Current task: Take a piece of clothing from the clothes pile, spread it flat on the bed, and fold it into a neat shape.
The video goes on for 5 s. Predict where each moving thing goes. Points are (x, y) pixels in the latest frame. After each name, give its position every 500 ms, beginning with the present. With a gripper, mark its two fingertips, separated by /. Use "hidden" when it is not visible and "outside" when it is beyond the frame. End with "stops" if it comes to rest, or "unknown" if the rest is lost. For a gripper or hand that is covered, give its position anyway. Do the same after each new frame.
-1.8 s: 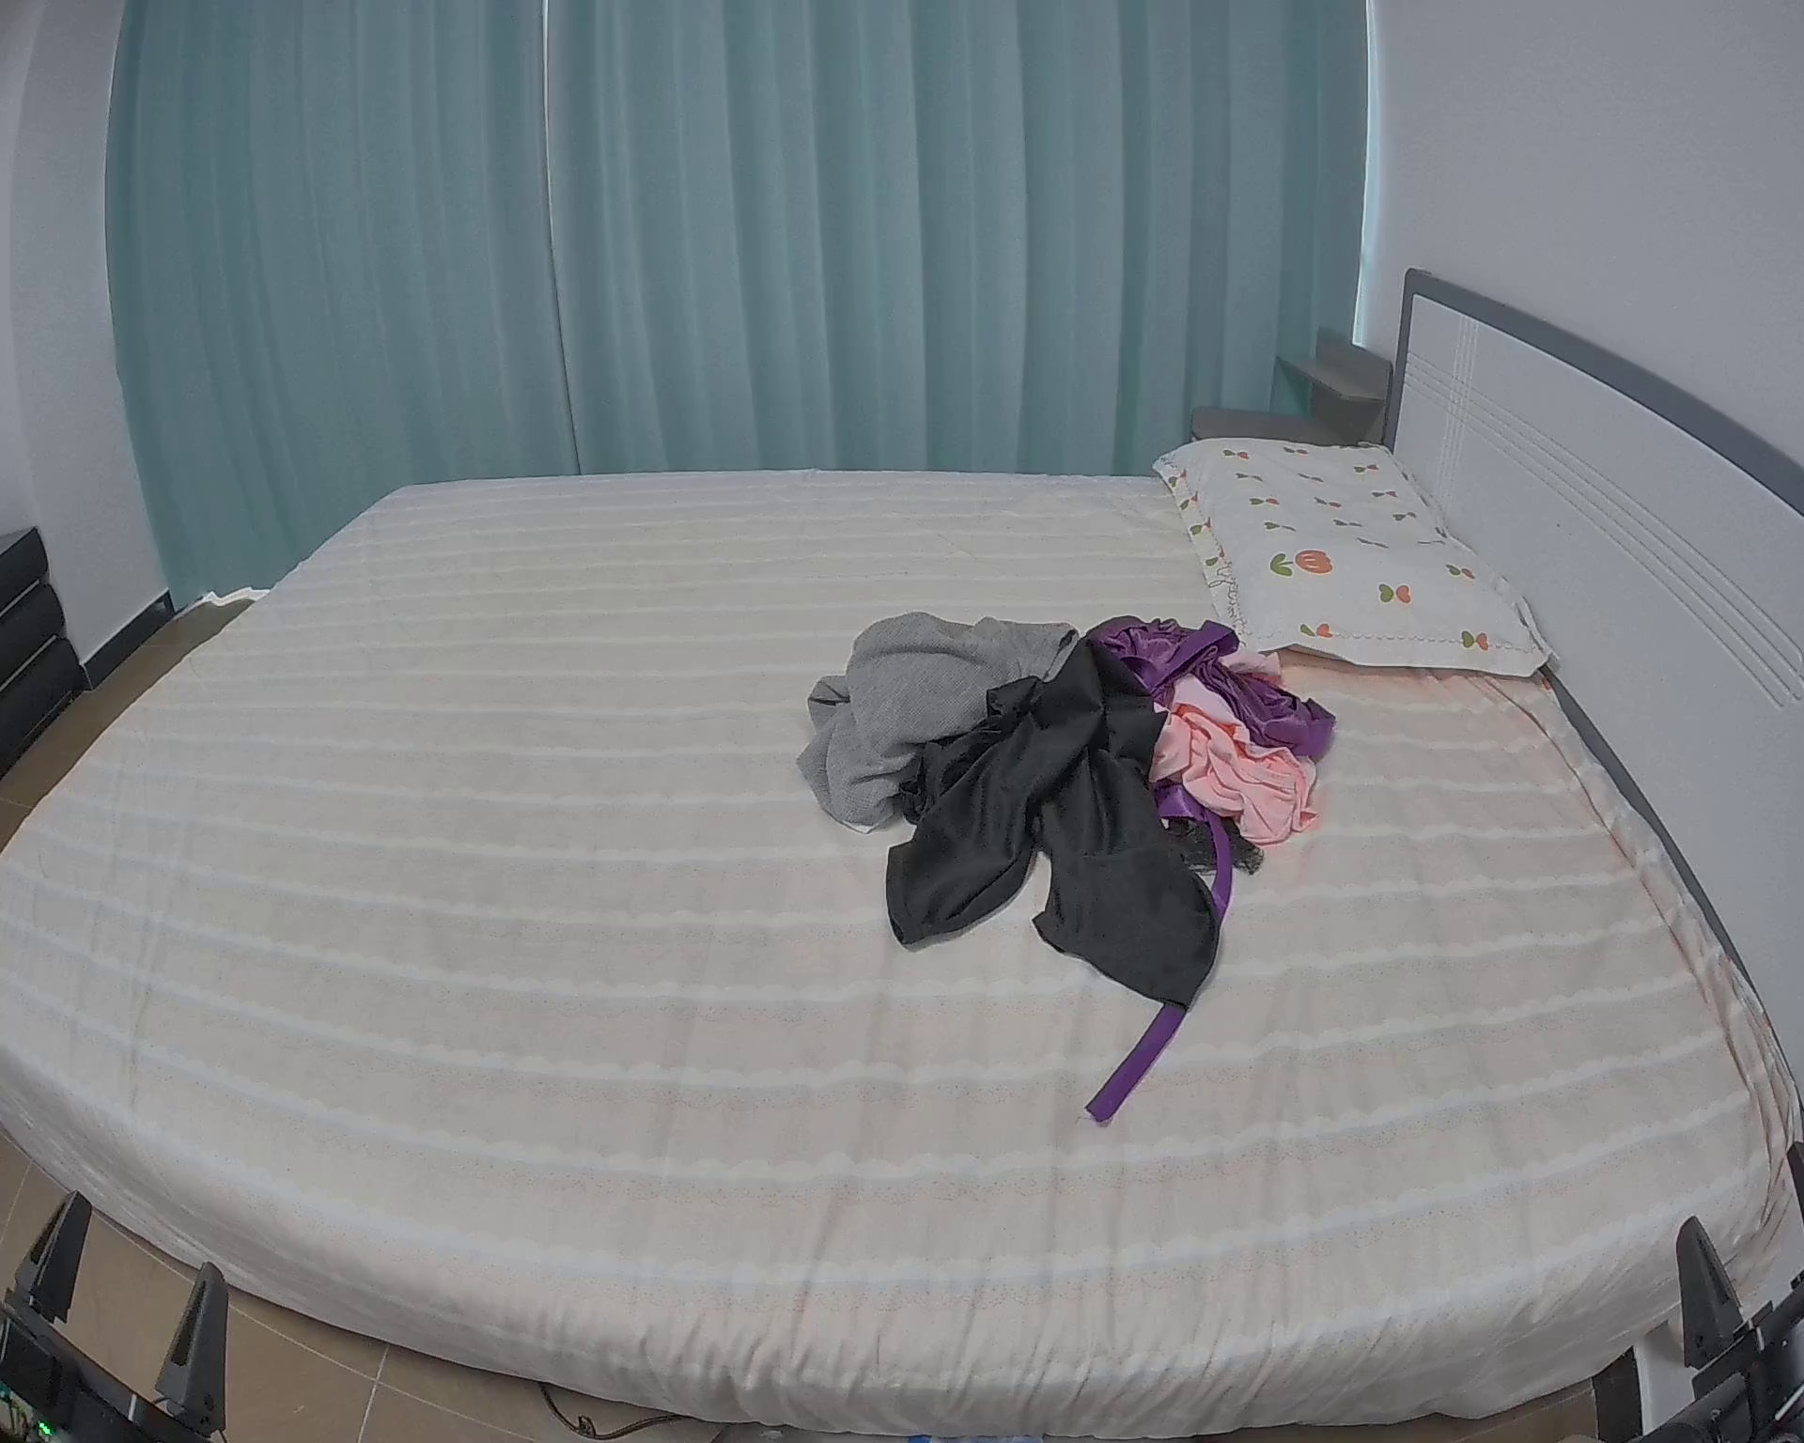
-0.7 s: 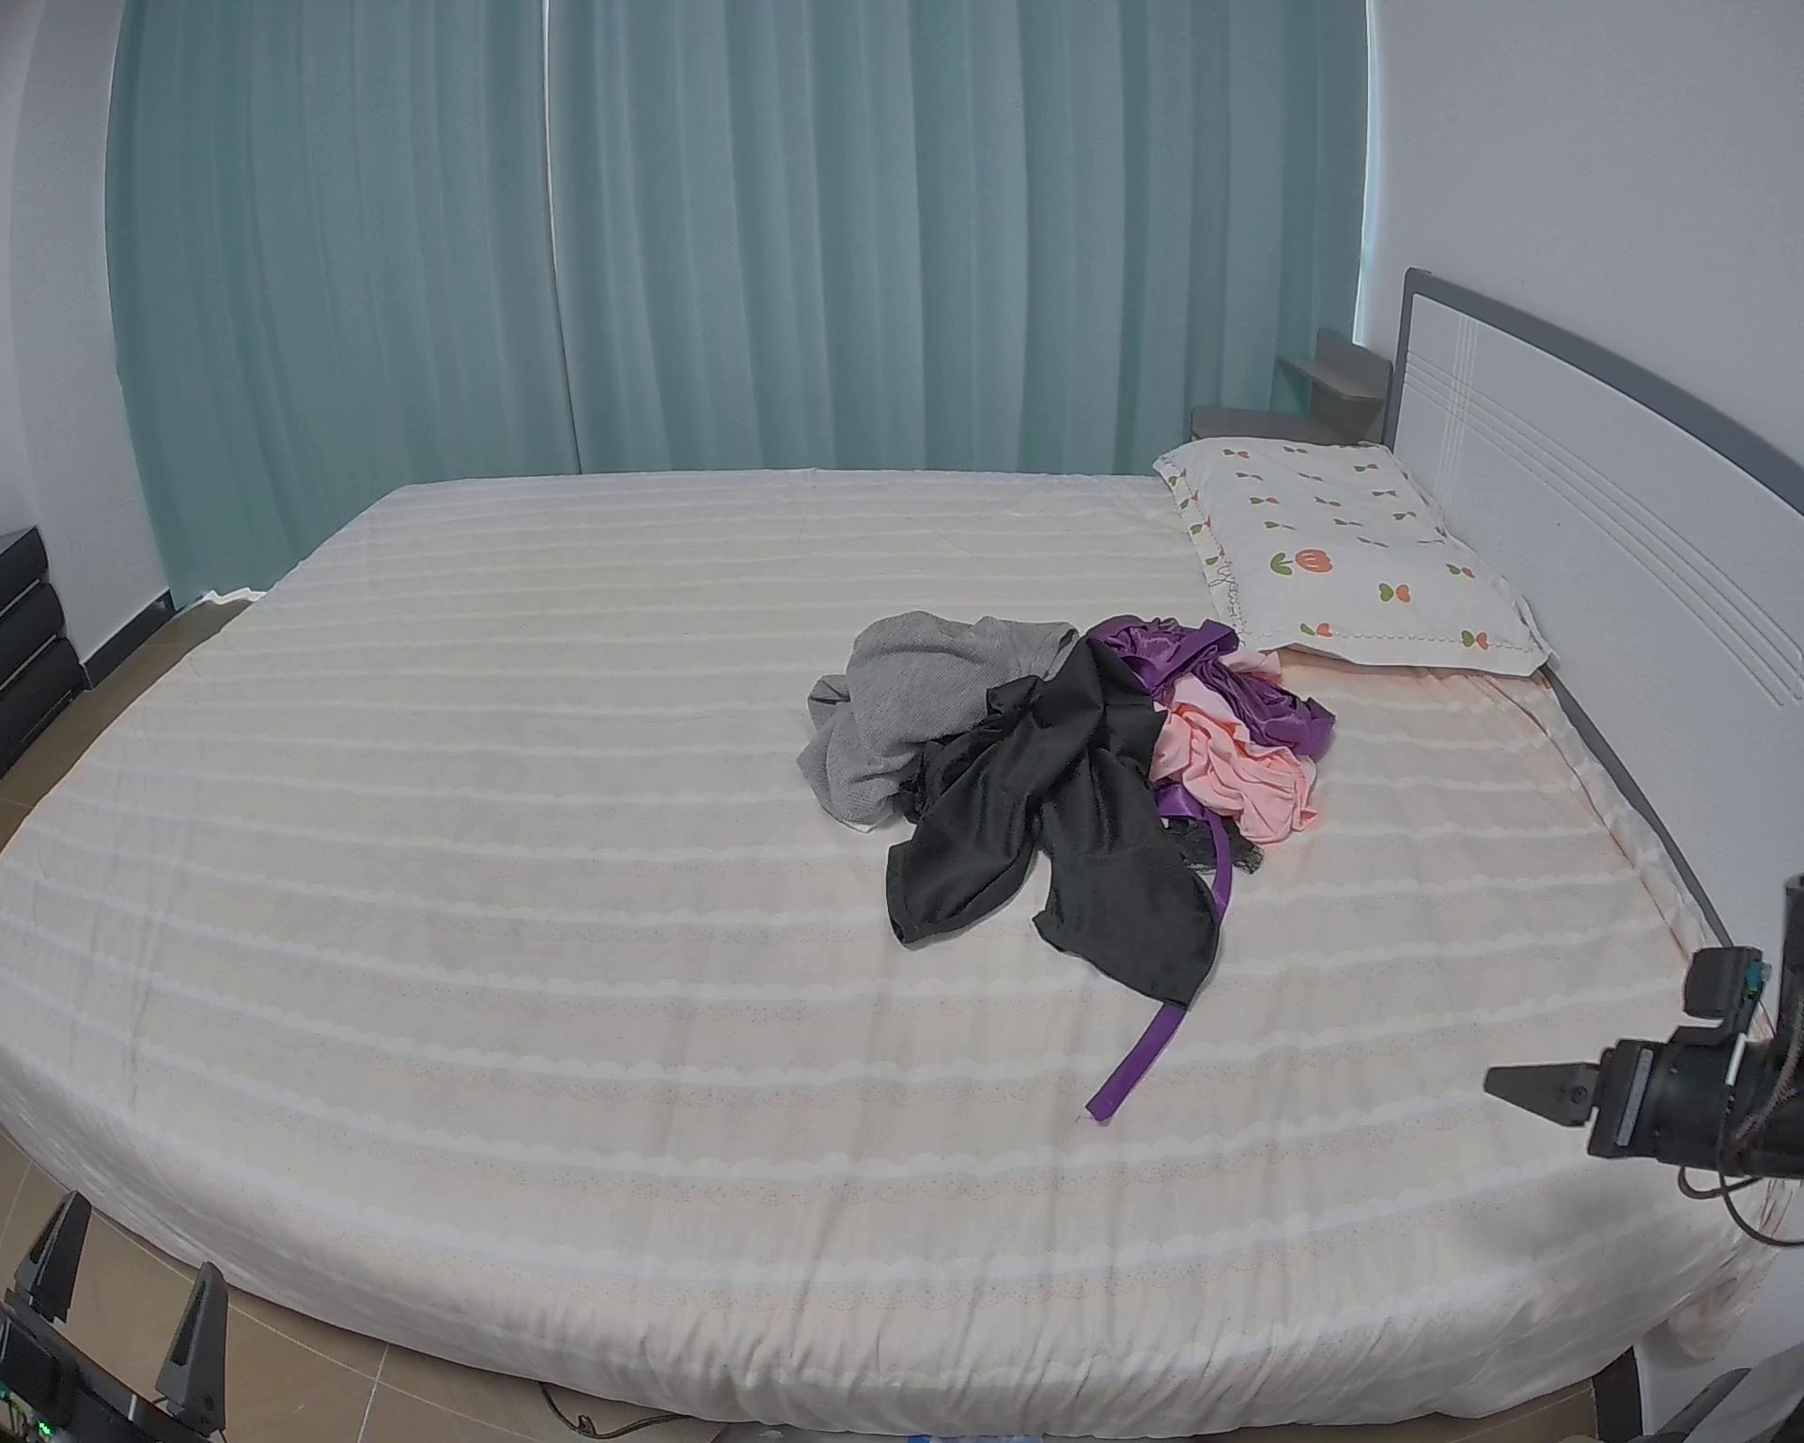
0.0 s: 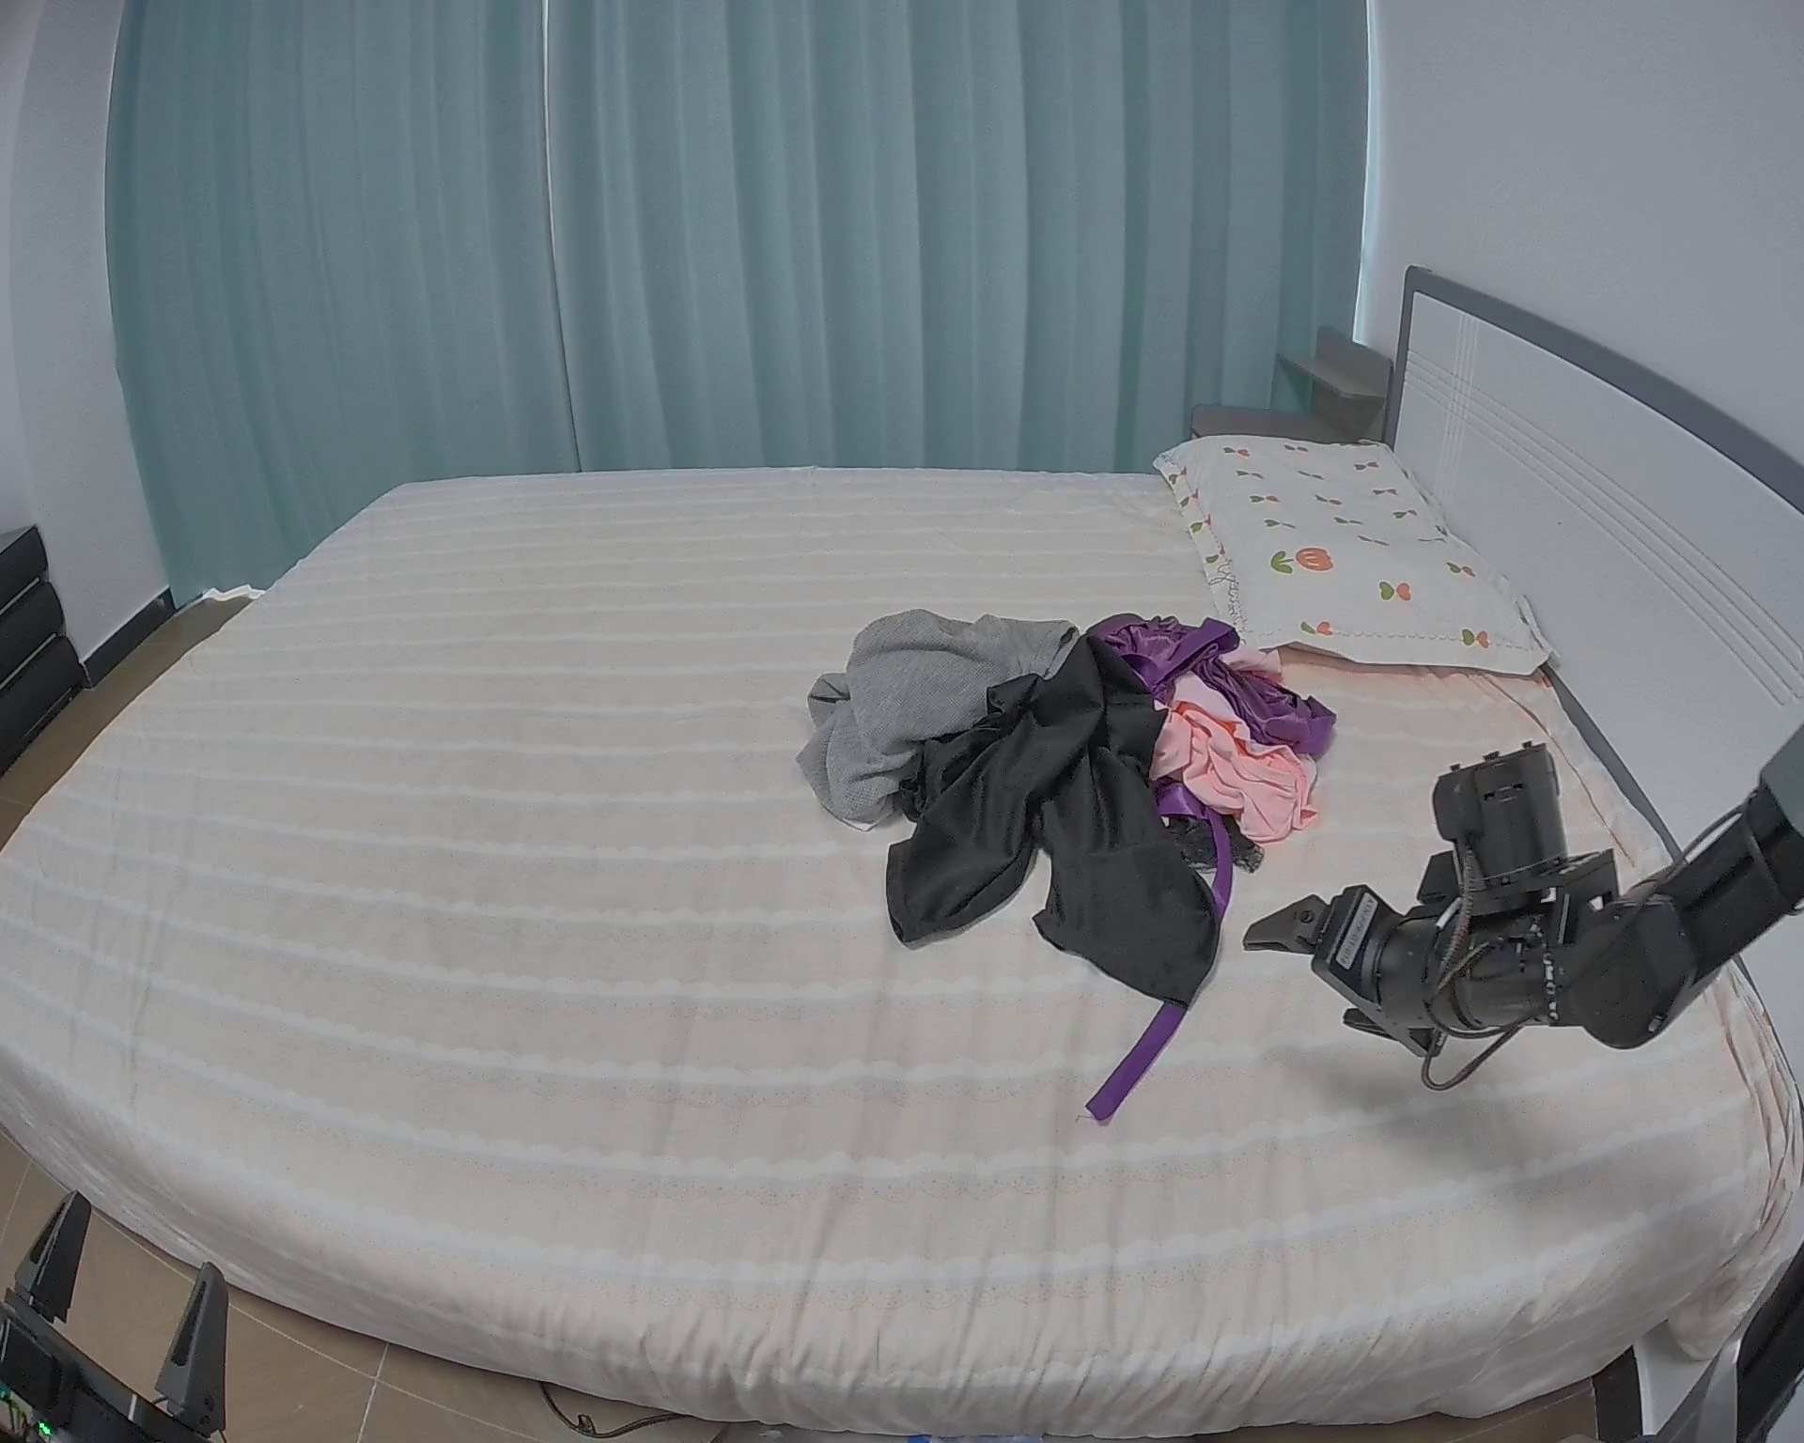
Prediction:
black T-shirt: (1060, 817) (1060, 817) (1060, 817) (1060, 818) (1060, 820) (1090, 852) (1111, 874) (1135, 883) (1157, 874) (1178, 848) (1205, 816)
robot's left gripper: (87, 1200)/(214, 1270) (88, 1200)/(214, 1270) (88, 1200)/(215, 1271) (88, 1200)/(215, 1271) (88, 1200)/(215, 1270) (88, 1201)/(214, 1270) (85, 1199)/(213, 1269) (83, 1194)/(214, 1270) (10, 1005)/(123, 1099) (324, 911)/(457, 1008) (679, 956)/(843, 1007)
robot's right gripper: (1252, 943)/(1348, 1018) (1196, 919)/(1283, 1001) (1158, 903)/(1237, 985) (1186, 955)/(1190, 960) (1209, 989)/(1213, 993) (1275, 1031)/(1280, 1037) (1379, 944)/(1383, 950) (1448, 828)/(1451, 836) (1478, 818)/(1481, 825) (1474, 692)/(1476, 699) (1502, 559)/(1505, 567)

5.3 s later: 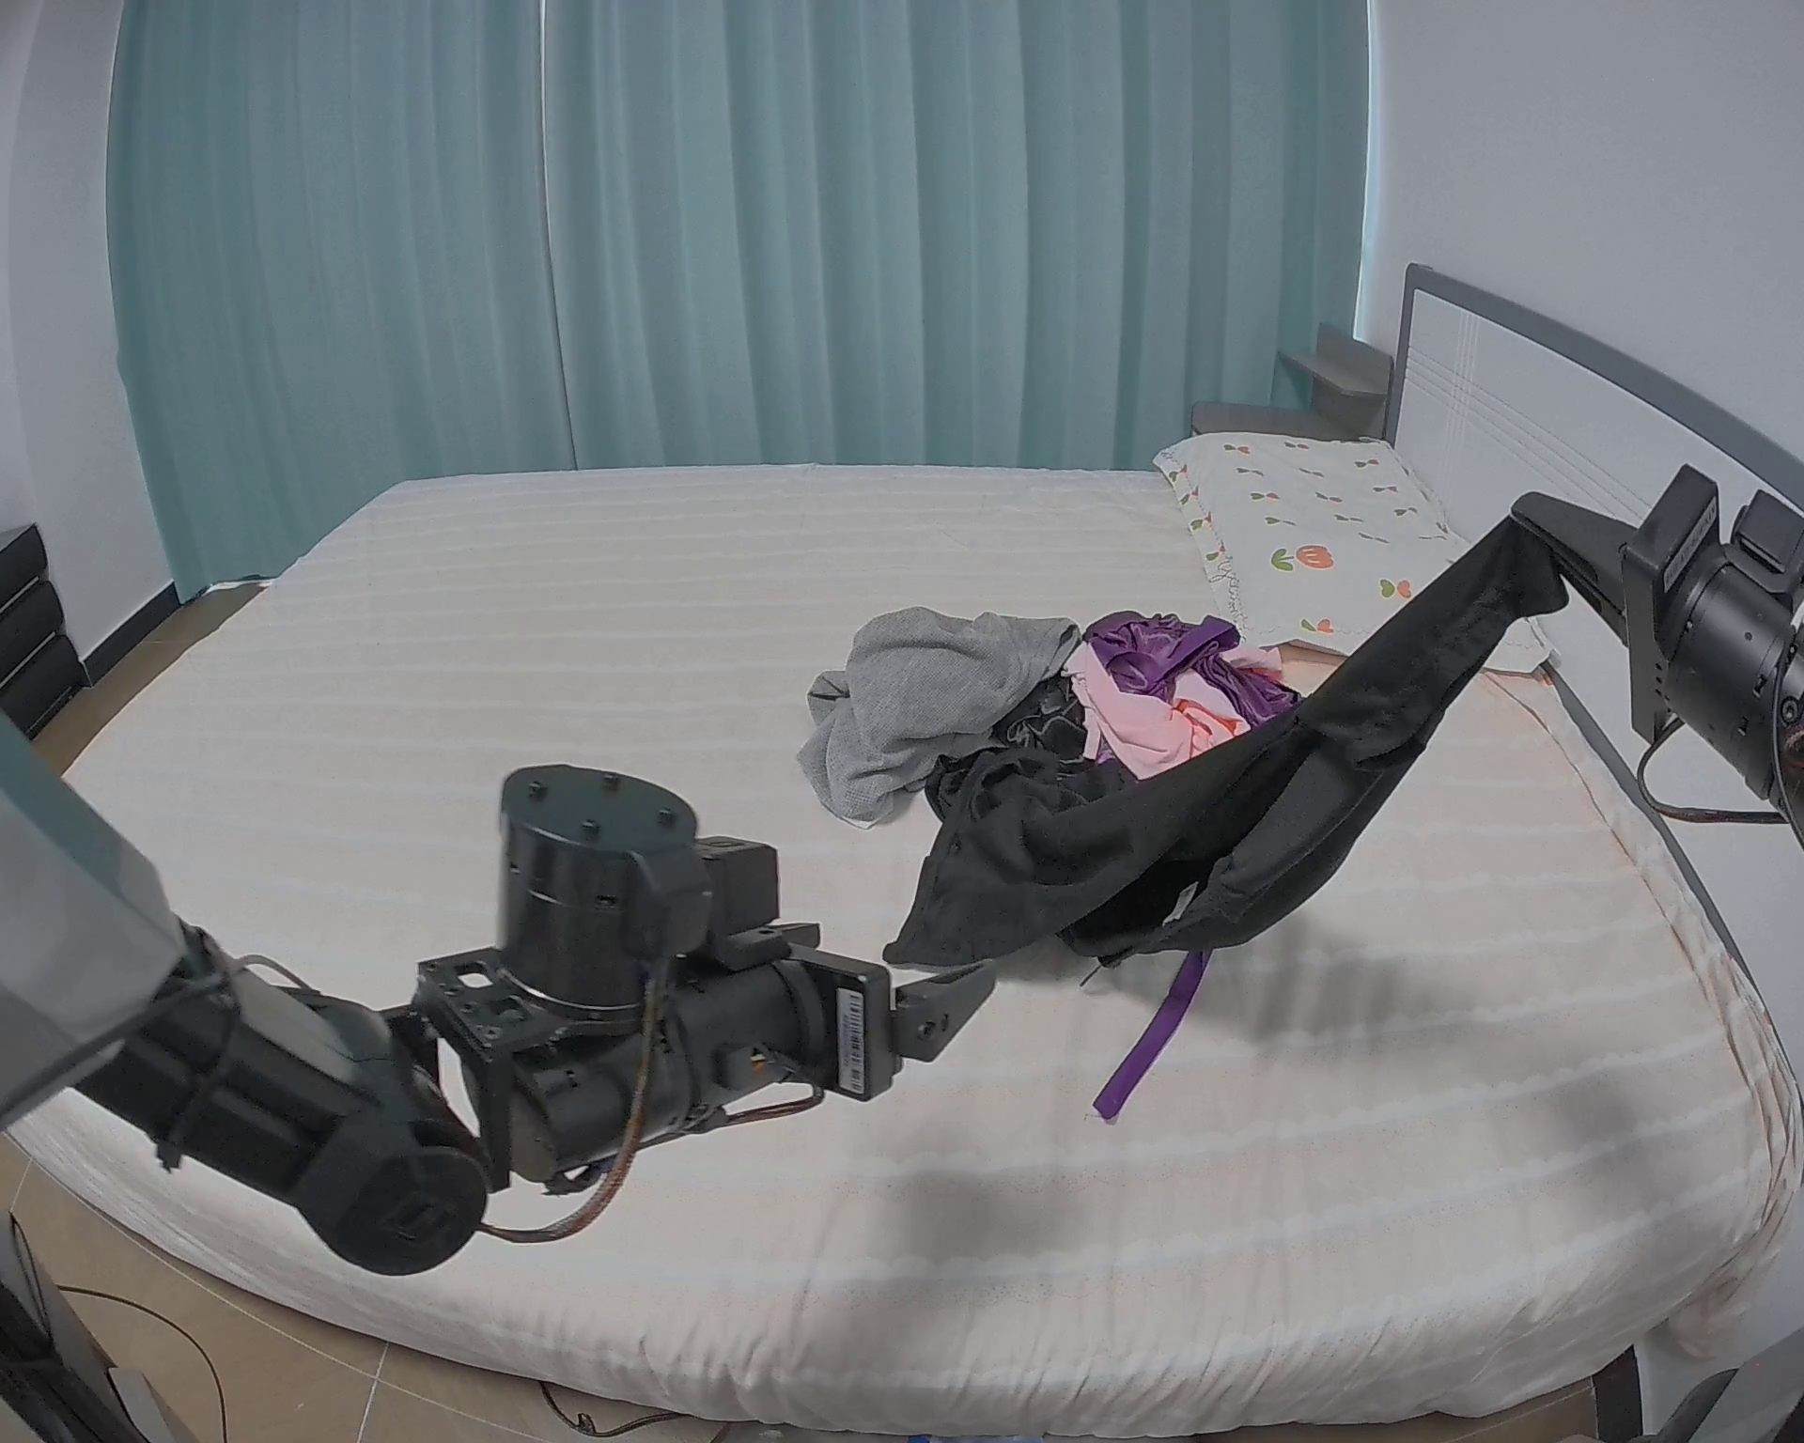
black T-shirt: (1221, 798) (1237, 786) (1229, 755) (1232, 738) (1240, 727) (1240, 891) (1167, 882) (1009, 865) (1001, 891) (1014, 904) (1036, 914)
robot's left gripper: (811, 936)/(980, 972) (871, 1006)/(1027, 1042) (890, 1021)/(1036, 1039) (909, 1005)/(1043, 1015) (955, 970)/(986, 970) (875, 849)/(884, 847) (610, 715)/(619, 712) (414, 723)/(422, 719) (394, 749)/(402, 746) (426, 739)/(435, 736) (434, 763)/(443, 761)
robot's right gripper: (1521, 511)/(1523, 520) (1523, 440)/(1524, 449) (1474, 377)/(1476, 386) (1442, 301)/(1444, 312) (1467, 283)/(1469, 294) (1495, 483)/(1497, 492) (1574, 575)/(1577, 582) (1613, 553)/(1615, 560) (1599, 600)/(1601, 607) (1595, 621)/(1598, 628) (1576, 621)/(1578, 628)

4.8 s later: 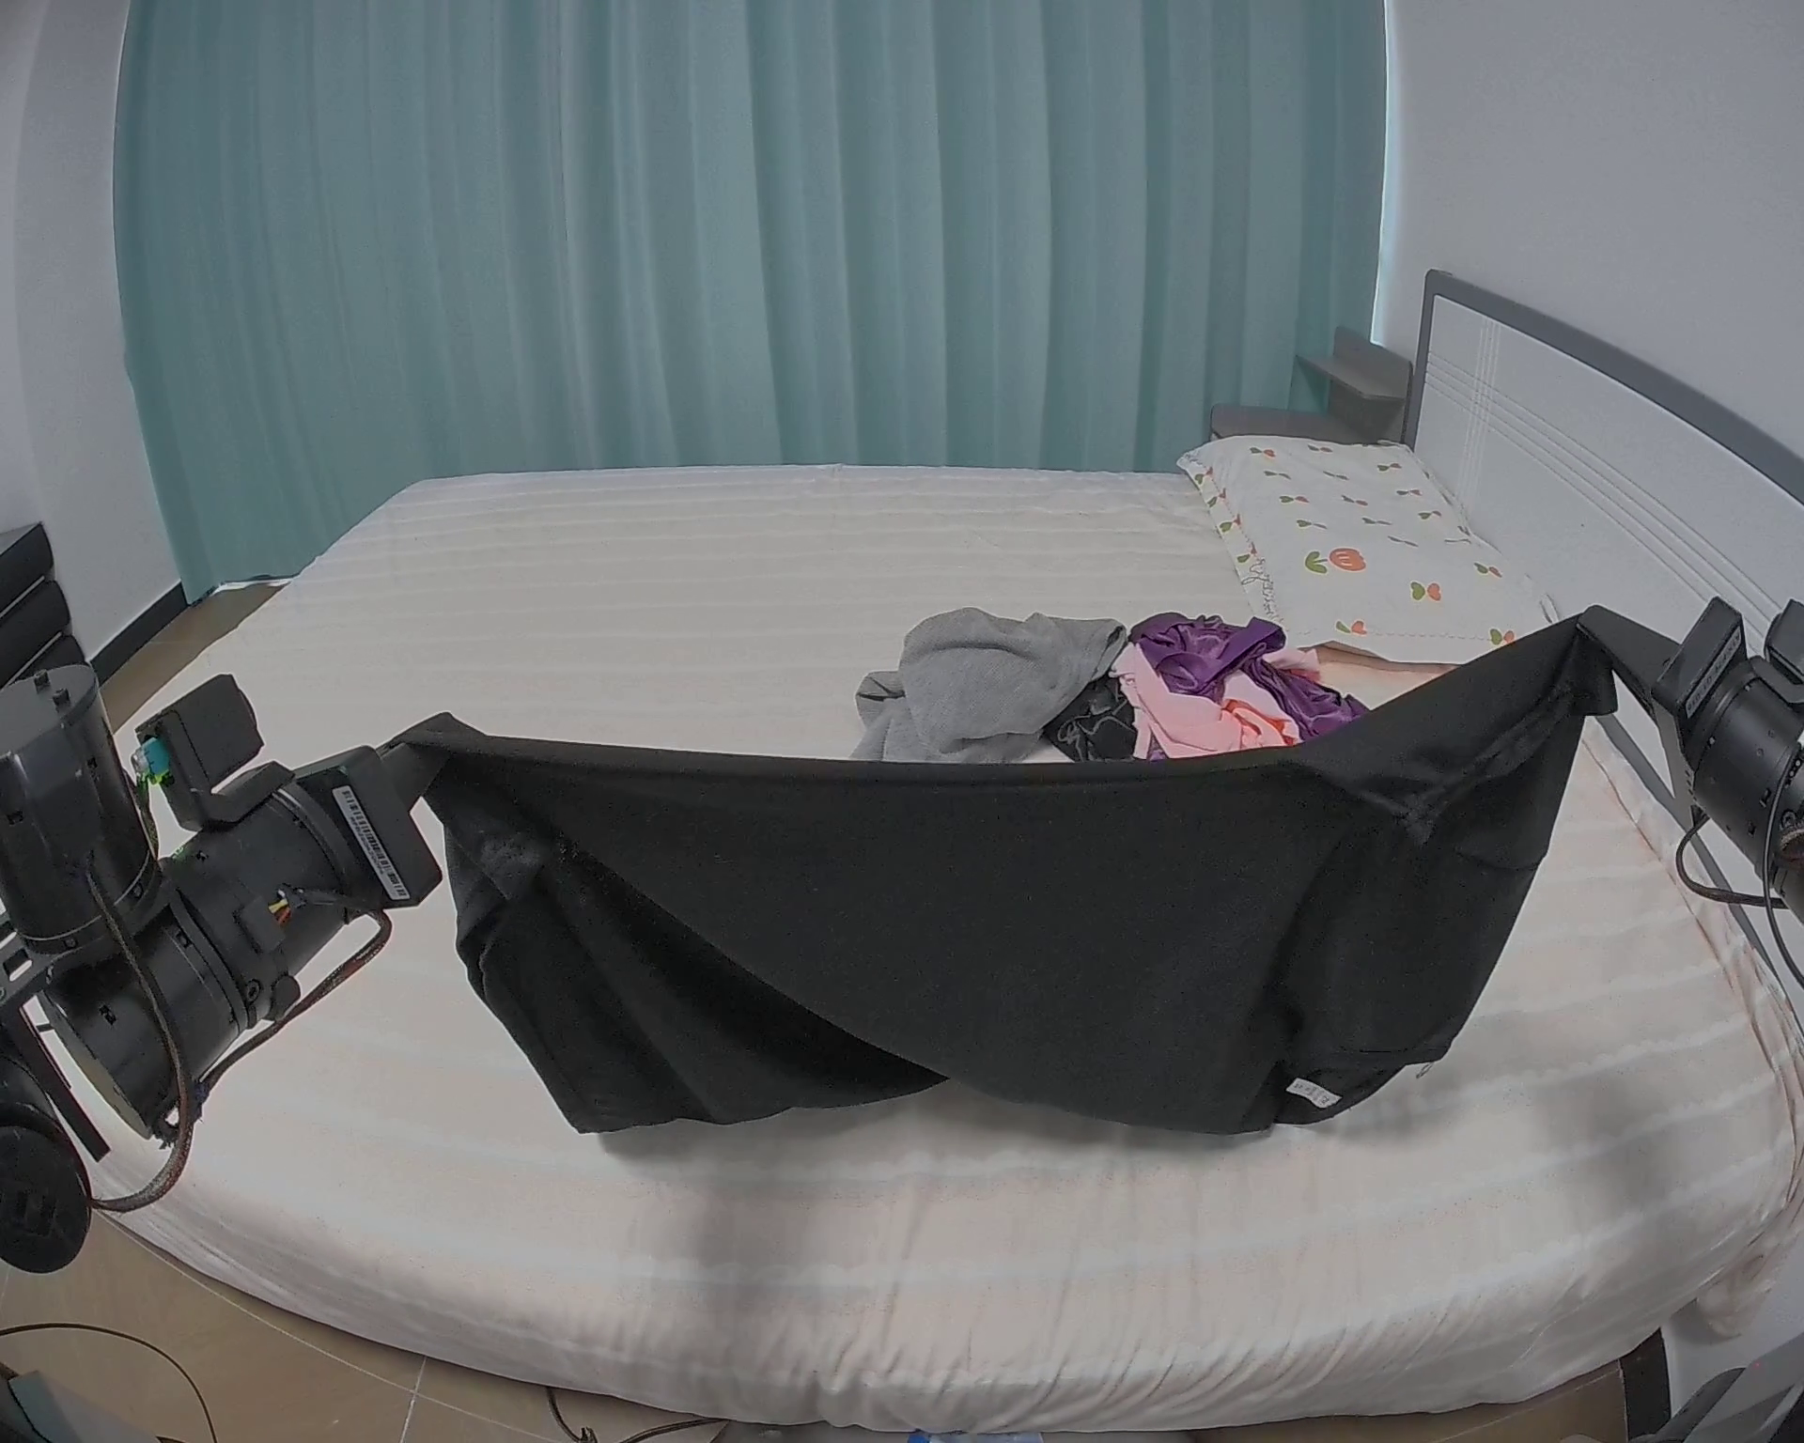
black T-shirt: (1029, 908) (1047, 923) (1080, 902) (1088, 893) (1091, 882) (1051, 846) (1004, 891) (1006, 944) (1005, 986) (1005, 1028) (1003, 1082)
robot's left gripper: (434, 737)/(443, 735) (424, 754)/(433, 752) (417, 766)/(426, 764) (405, 780)/(413, 778) (393, 807)/(402, 804) (335, 762)/(343, 759) (320, 696)/(328, 694) (437, 690)/(445, 687) (489, 678)/(497, 675) (530, 744)/(538, 741) (561, 823)/(601, 807)
robot's right gripper: (1587, 624)/(1590, 630) (1576, 614)/(1579, 620) (1603, 558)/(1604, 565) (1641, 517)/(1643, 524) (1692, 555)/(1694, 562) (1802, 477)/(1802, 485) outside (1645, 397)/(1648, 404) (1544, 367)/(1548, 373) (1451, 490)/(1455, 496) (1352, 582)/(1397, 626)

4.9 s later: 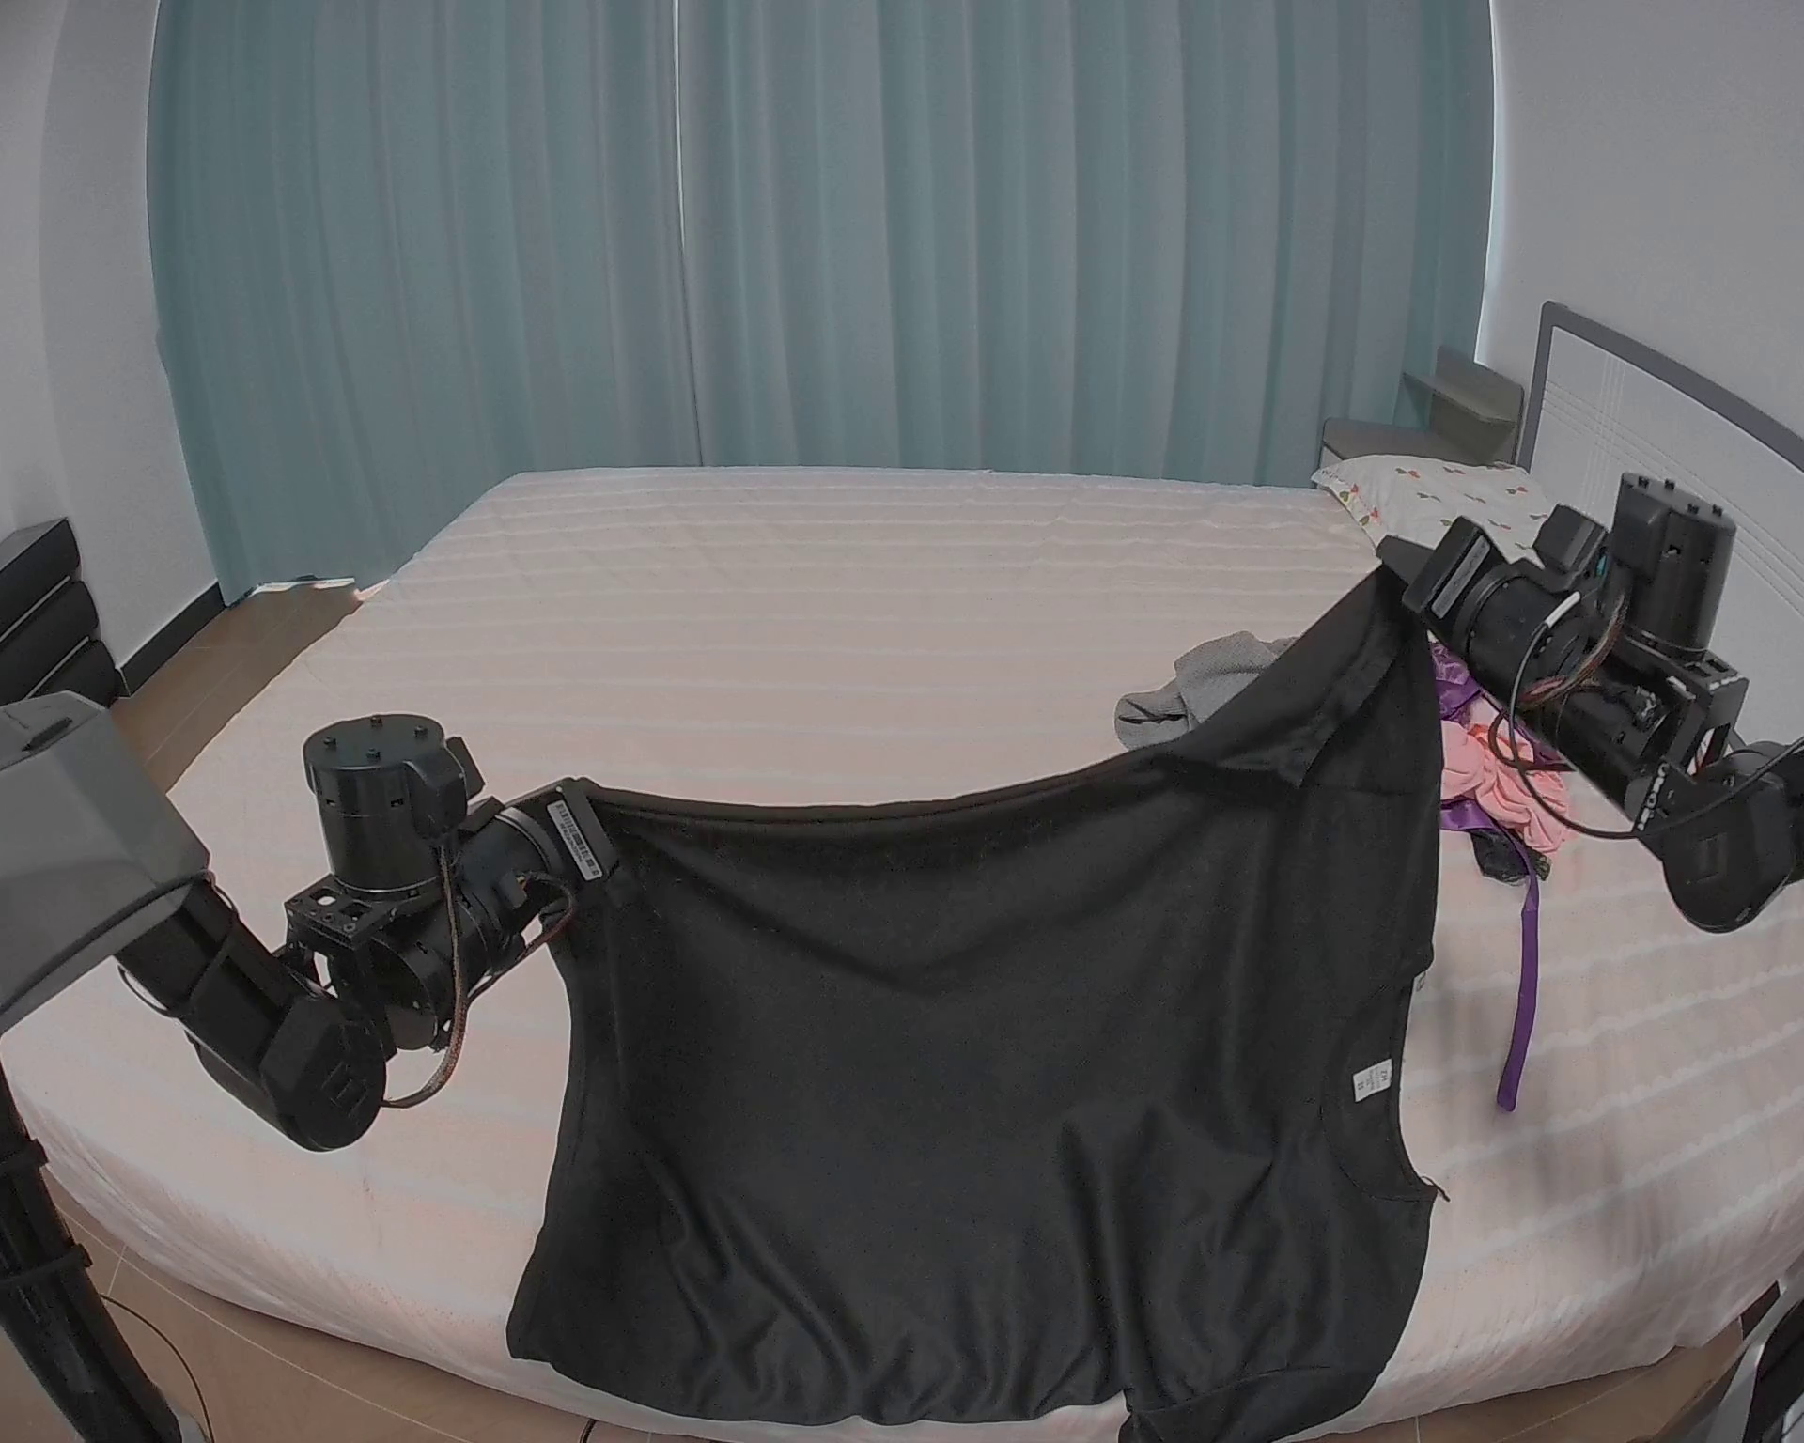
black T-shirt: (1009, 1060) (978, 1170) (978, 1171) (978, 1172) (978, 1172) (978, 1172) (984, 1161) (979, 1152) stops
robot's left gripper: (568, 799)/(580, 794) (528, 906)/(647, 858) (486, 894)/(604, 829) (462, 863)/(590, 802) (478, 891)/(597, 817) (477, 938)/(583, 851) (469, 941)/(575, 855) (483, 924)/(584, 839) (523, 926)/(624, 848) (593, 915)/(692, 844) (632, 924)/(736, 869)
robot's right gripper: (1384, 557)/(1398, 573) (1307, 707)/(1398, 778) (1328, 840)/(1417, 909) (1322, 930)/(1403, 1012) (1268, 902)/(1336, 991) (1245, 891)/(1307, 978) (1282, 871)/(1286, 877) (1278, 768)/(1282, 773) (1262, 759)/(1316, 855) (1315, 836)/(1372, 942) (1354, 861)/(1414, 972)

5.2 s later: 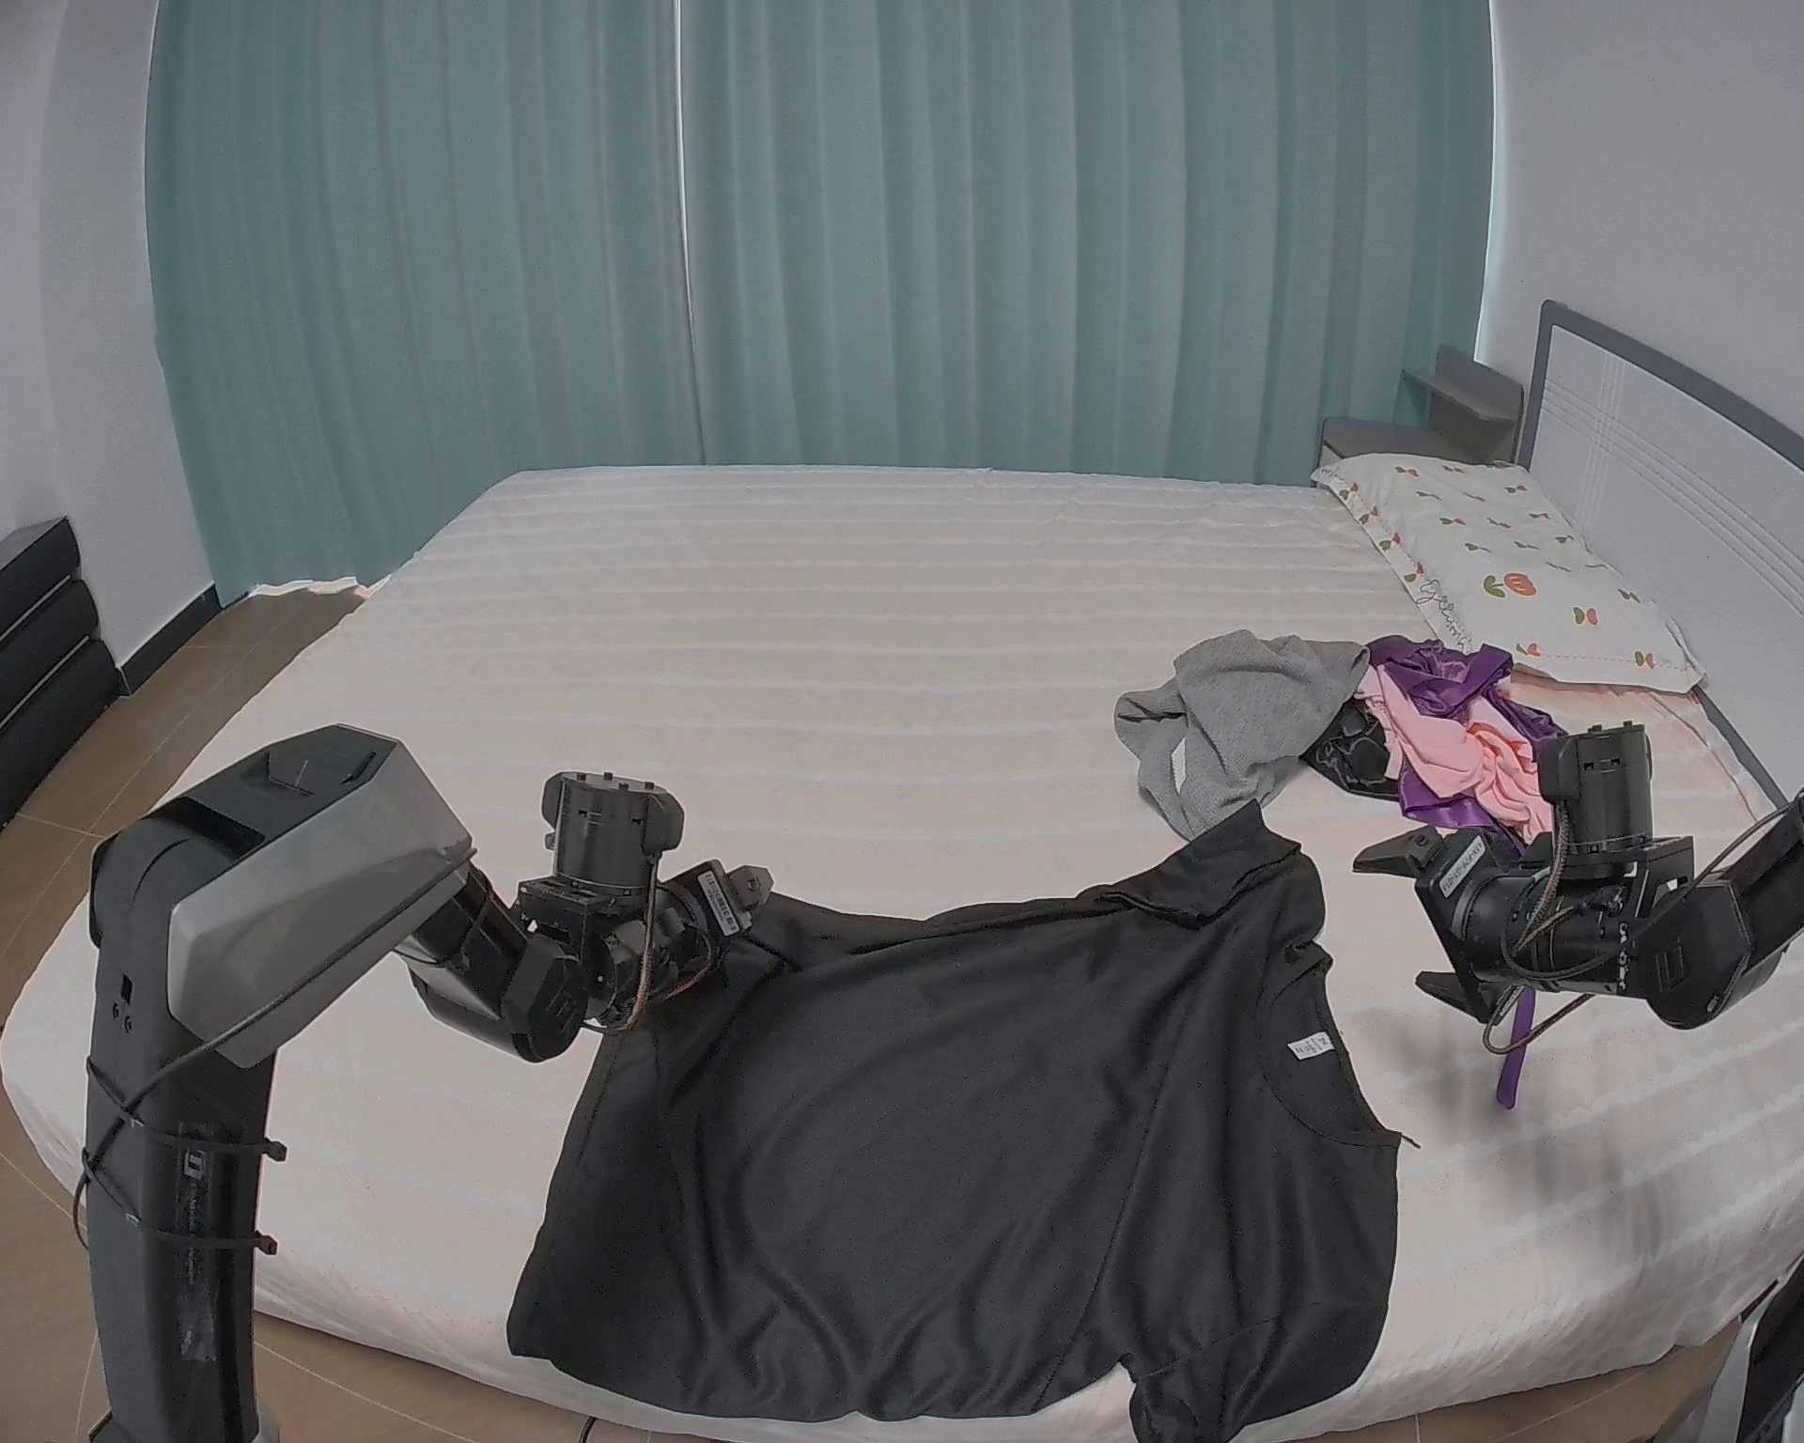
black T-shirt: (975, 1144) (975, 1144) (964, 1133) (956, 1124) (949, 1116) (944, 1110) (944, 1110) (939, 1079) stops
robot's left gripper: (653, 931)/(758, 882) (691, 911)/(699, 908) (632, 829)/(638, 826) (602, 785)/(607, 782) (573, 762)/(578, 758) (565, 771)/(571, 767) (565, 774)/(571, 771) (541, 749)/(546, 746) (506, 808)/(595, 748) (479, 815)/(572, 742) (409, 939)/(506, 847)
robot's right gripper: (1361, 868)/(1420, 979) (1365, 862)/(1424, 974) (1357, 836)/(1413, 947) (1289, 808)/(1349, 907) (1264, 816)/(1330, 898) (1232, 830)/(1301, 899) (1255, 836)/(1259, 839) (1267, 742)/(1271, 745) (1227, 754)/(1295, 820) (1295, 864)/(1362, 943) (1377, 1085)/(1446, 1162)

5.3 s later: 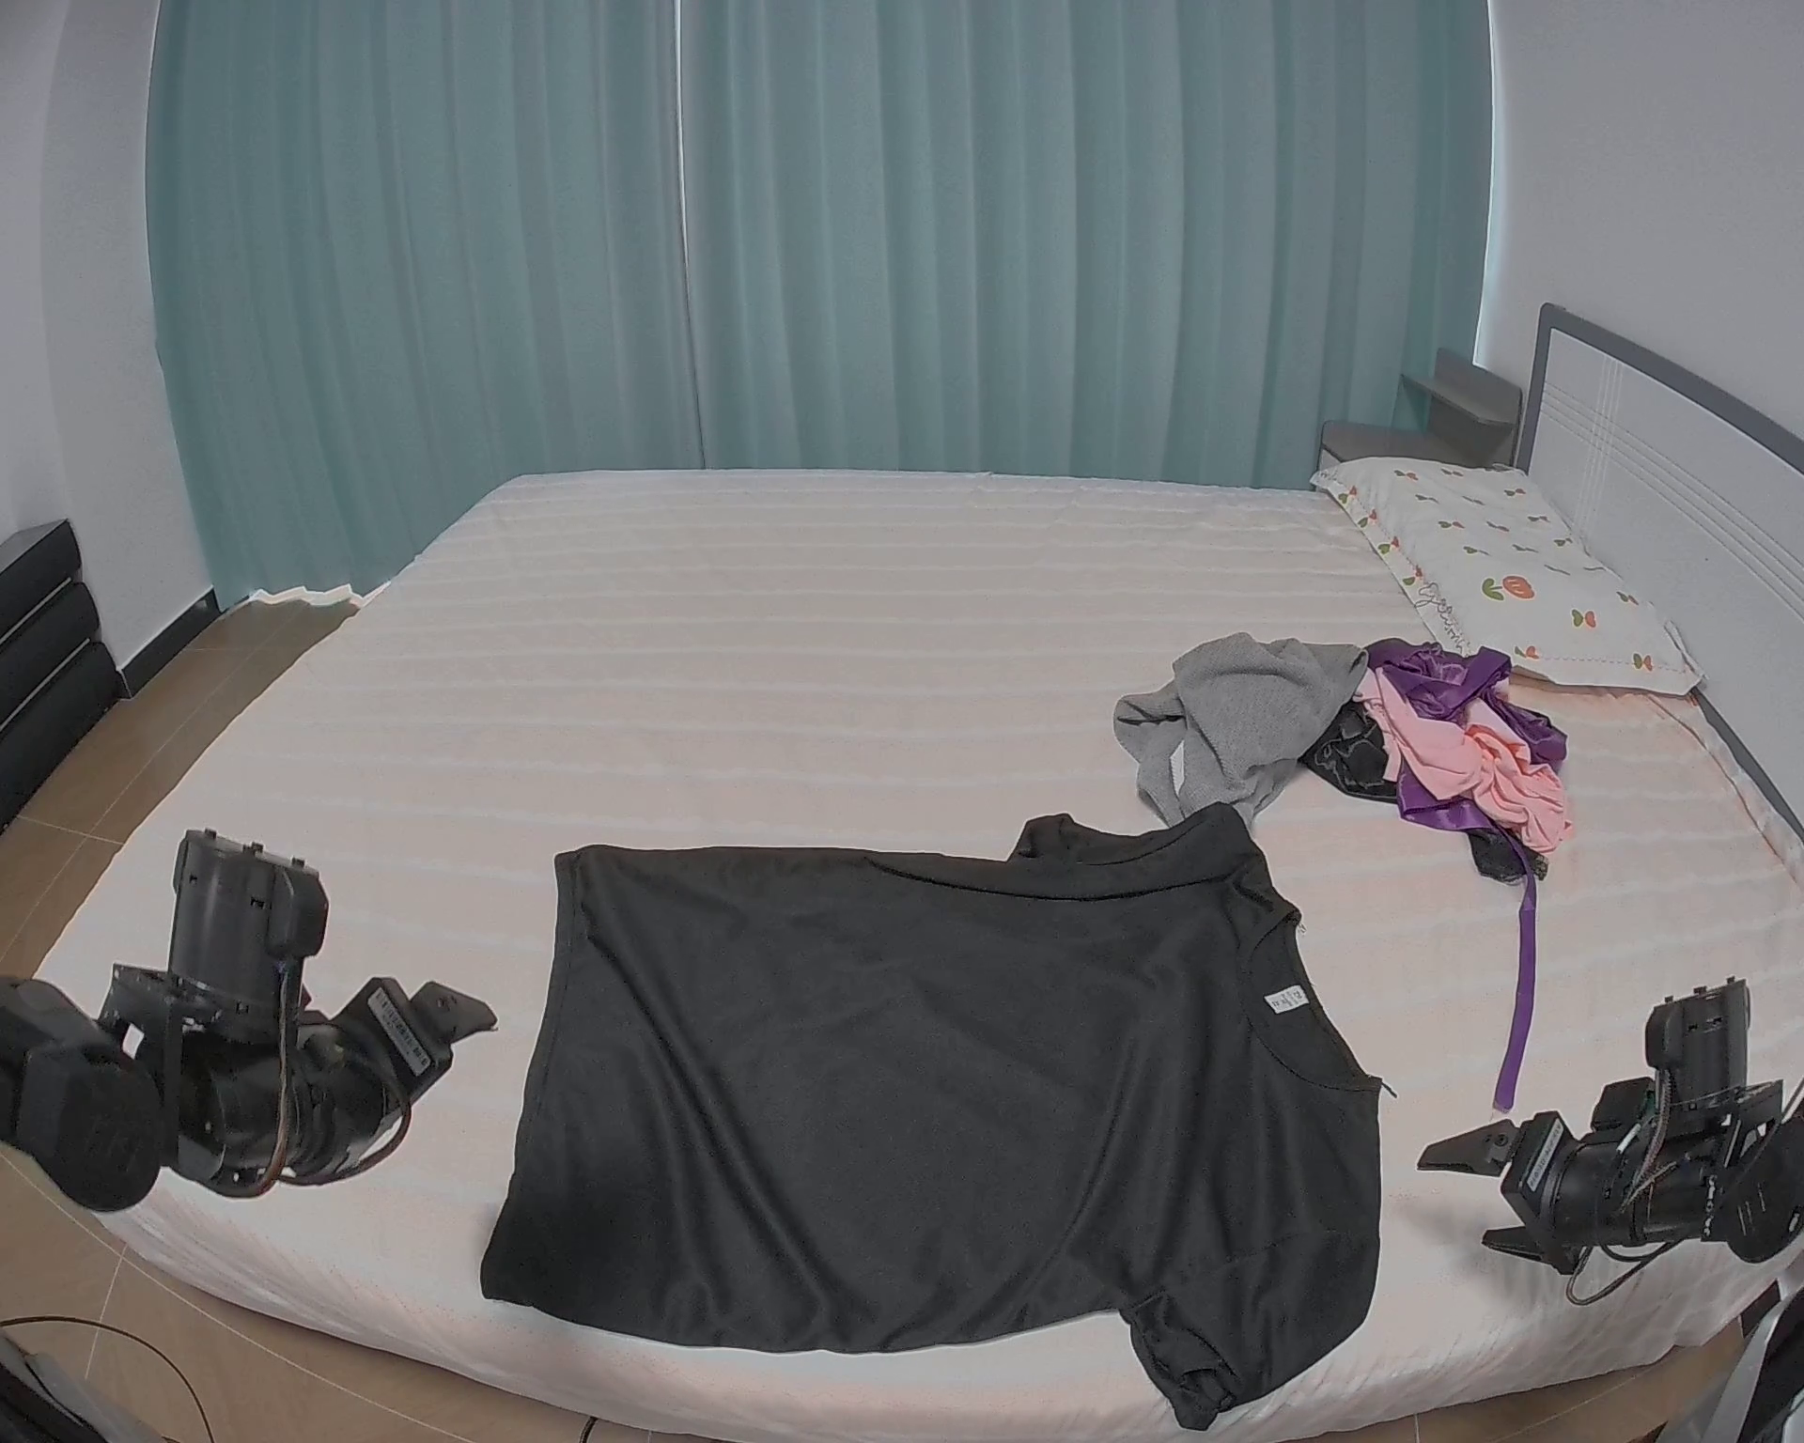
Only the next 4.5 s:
black T-shirt: (939, 1094) (939, 1067) (939, 1050) (939, 1032) (939, 1019) stops
robot's left gripper: (384, 1117)/(485, 1021) (417, 1213)/(513, 1119) (471, 1263)/(564, 1180) (482, 1262)/(567, 1175) (506, 1225)/(588, 1137) (533, 1188)/(554, 1168) (510, 1195)/(515, 1190) (485, 1202)/(491, 1197) (483, 1198)/(488, 1193) (466, 1176)/(471, 1171)
robot's right gripper: (1423, 1161)/(1486, 1236) (1446, 1137)/(1501, 1220) (1425, 1150)/(1487, 1229) (1418, 1151)/(1481, 1228) (1410, 1154)/(1475, 1230) (1391, 1151)/(1460, 1226) (1361, 1151)/(1436, 1221) (1314, 1134)/(1392, 1203) (1341, 1141)/(1351, 1151) (1348, 1091)/(1352, 1095)

